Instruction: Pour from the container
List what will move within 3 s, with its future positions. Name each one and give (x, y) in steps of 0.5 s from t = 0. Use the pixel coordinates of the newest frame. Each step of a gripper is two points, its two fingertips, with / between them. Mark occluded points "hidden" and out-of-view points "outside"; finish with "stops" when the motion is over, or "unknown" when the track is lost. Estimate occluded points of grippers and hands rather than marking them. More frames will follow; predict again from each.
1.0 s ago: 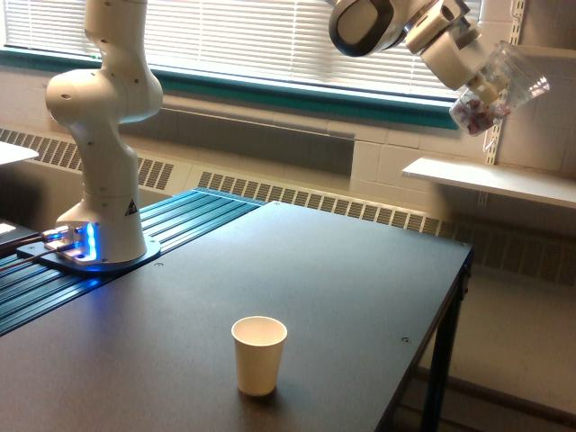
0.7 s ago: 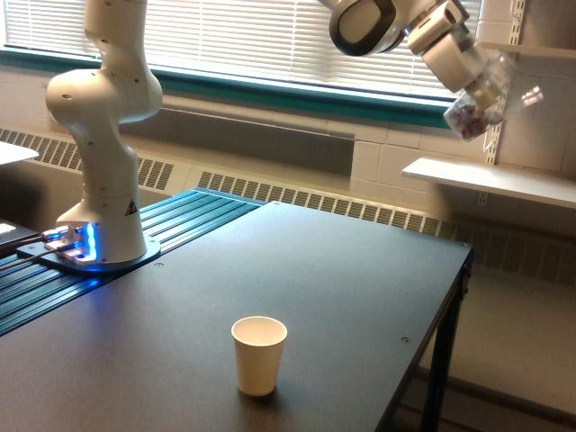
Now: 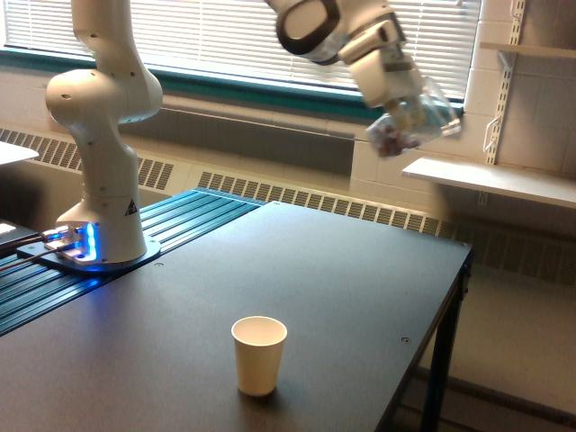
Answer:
clear plastic cup: (414, 118) (311, 184) (243, 226) (232, 264) (245, 271) (253, 273) (250, 282)
red wrapped candies: (393, 139) (292, 194) (229, 226) (222, 255) (235, 262) (245, 265) (245, 278)
gripper: (411, 126)/(413, 125) (319, 181)/(322, 181) (238, 222)/(244, 222) (221, 262)/(227, 263) (238, 261)/(244, 262) (248, 259)/(253, 259) (247, 269)/(252, 269)

